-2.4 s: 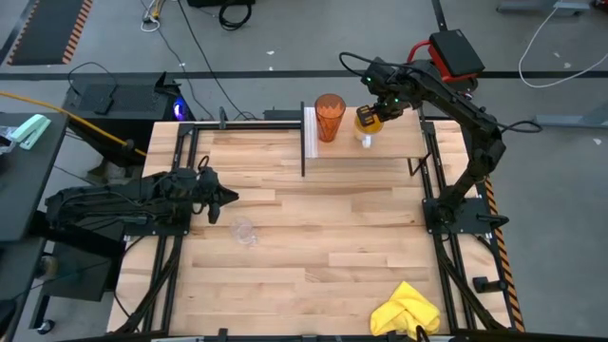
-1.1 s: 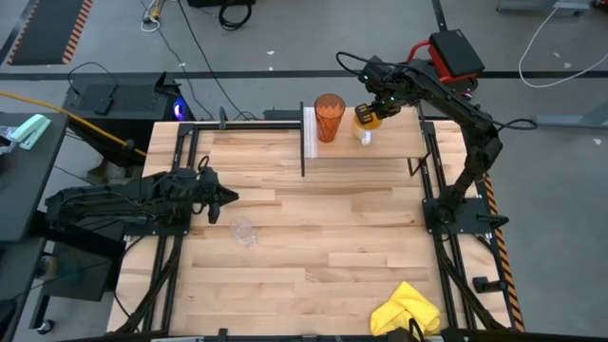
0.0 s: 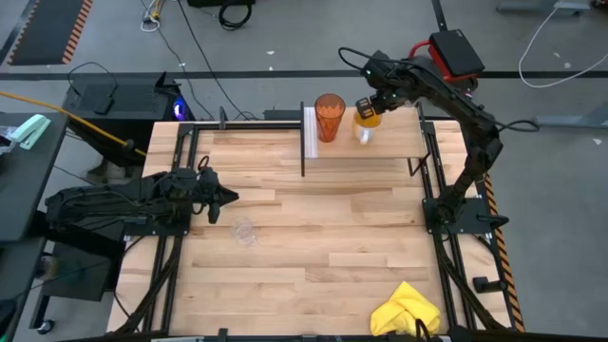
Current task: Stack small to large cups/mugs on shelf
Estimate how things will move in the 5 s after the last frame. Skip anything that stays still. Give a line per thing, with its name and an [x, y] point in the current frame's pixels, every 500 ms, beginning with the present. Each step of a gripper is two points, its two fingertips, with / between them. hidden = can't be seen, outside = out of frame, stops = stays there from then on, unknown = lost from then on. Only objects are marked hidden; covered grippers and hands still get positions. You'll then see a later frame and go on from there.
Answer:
robot's left gripper: [238, 195]/[238, 197] [238, 195]/[238, 197] [238, 195]/[238, 197] [238, 195]/[238, 197] [238, 195]/[238, 197] [238, 195]/[238, 197] [236, 197]/[236, 199] [235, 198]/[236, 200] [235, 198]/[235, 200] [234, 201]/[235, 202] [232, 215]/[233, 217]
robot's right gripper: [377, 109]/[383, 107] [365, 119]/[369, 117] [365, 141]/[365, 141] [358, 139]/[358, 139] [362, 140]/[362, 140] [353, 140]/[353, 140] [340, 187]/[341, 186] [345, 246]/[345, 245] [346, 236]/[346, 236] stops

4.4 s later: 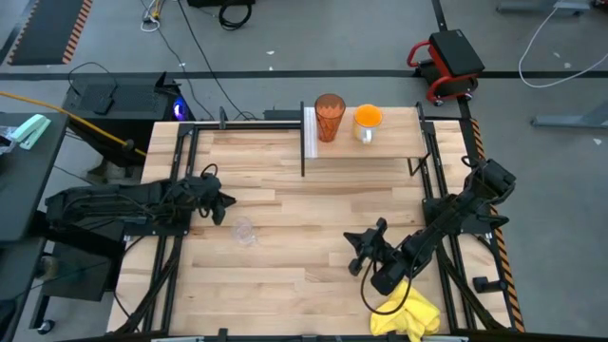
clear plastic stemmed glass: [244, 233] [244, 233] [244, 233] [245, 233] [247, 233] [253, 234] [261, 237] [268, 240] stops
robot's left gripper: [235, 200]/[235, 202] [233, 211]/[233, 212] [231, 225]/[231, 225] [231, 228]/[231, 228] [233, 227]/[234, 228] [239, 228]/[239, 228] [248, 232]/[249, 232] [258, 230]/[259, 230] [266, 228]/[266, 228] [261, 221]/[261, 221] [253, 235]/[254, 235]
robot's right gripper: [344, 234]/[345, 233] [344, 236]/[344, 236] [343, 237]/[344, 236] [343, 246]/[343, 245] [340, 250]/[340, 249] [337, 247]/[338, 246] [332, 249]/[332, 248] [321, 249]/[321, 248] [300, 255]/[300, 254] [299, 257]/[300, 253] [289, 258]/[289, 254]

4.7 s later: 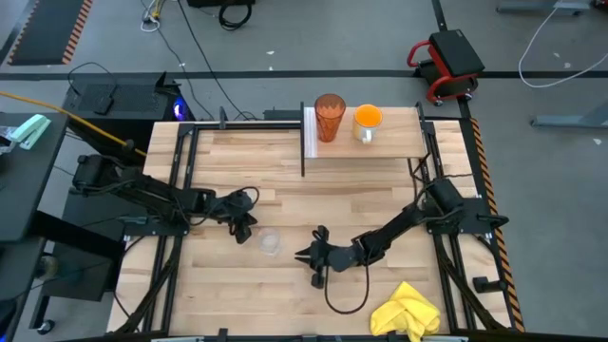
robot's left gripper: [257, 222]/[257, 223] [258, 242]/[258, 242] [258, 240]/[258, 240] stops
robot's right gripper: [295, 258]/[296, 254] [283, 262]/[283, 258] [277, 260]/[278, 256] [274, 262]/[274, 258] [274, 264]/[274, 260] [271, 264]/[271, 260] [271, 262]/[271, 258] [268, 262]/[268, 258] stops

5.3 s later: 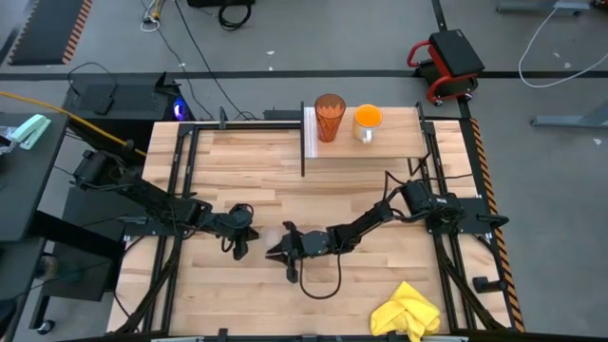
clear plastic stemmed glass: [271, 240] [274, 240] [280, 236] stops
robot's left gripper: [261, 237]/[261, 237] [261, 237]/[261, 237] [261, 237]/[261, 237] [263, 237]/[263, 237] [263, 236]/[263, 236] [263, 236]/[263, 236] [267, 238]/[267, 238] [269, 238]/[269, 239] [268, 240]/[268, 241] [272, 242]/[272, 243] [278, 248]/[278, 248]
robot's right gripper: [265, 257]/[265, 253] [269, 259]/[269, 257] [275, 250]/[275, 247] [272, 247]/[273, 243] [272, 245]/[273, 244] [273, 245]/[274, 244] stops

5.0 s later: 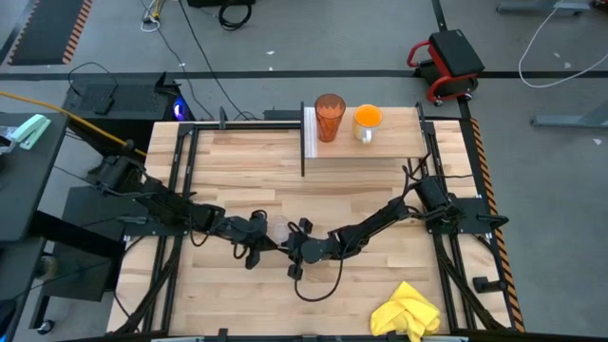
clear plastic stemmed glass: [279, 232] [279, 232] [281, 232] [296, 229] [335, 217] [383, 192] [405, 172] [410, 168] [419, 156] [419, 148] [415, 140]
robot's left gripper: [278, 248]/[278, 248] [278, 248]/[278, 248] [277, 248]/[277, 249] [273, 251]/[273, 252] [273, 247]/[273, 248] [273, 247]/[273, 247] [273, 246]/[273, 246] [274, 243]/[274, 244] [276, 237]/[276, 237] stops
robot's right gripper: [276, 246]/[278, 242] [276, 244]/[277, 241] [277, 242]/[277, 241] [285, 244]/[285, 243] [320, 232]/[320, 231] [373, 202]/[374, 202] [392, 181]/[392, 181] [399, 177]/[400, 177] [406, 165]/[406, 165] [406, 158]/[407, 157] [400, 150]/[401, 150]

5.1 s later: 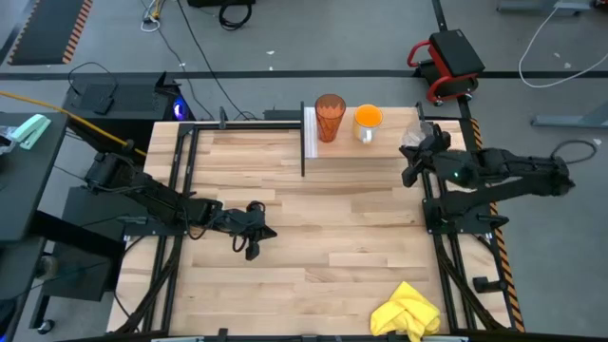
clear plastic stemmed glass: [414, 139] [406, 135] [401, 132] [402, 130] [403, 129] [404, 128] [404, 128] hidden hidden hidden hidden
robot's right gripper: [400, 149]/[400, 148] [394, 142]/[395, 142] [390, 139]/[390, 139] [389, 139]/[389, 139] [388, 141]/[389, 139] [388, 138]/[392, 135] [392, 138]/[396, 134] [397, 144]/[401, 141] [393, 136]/[393, 136] [382, 129]/[382, 129] [388, 131]/[388, 131]

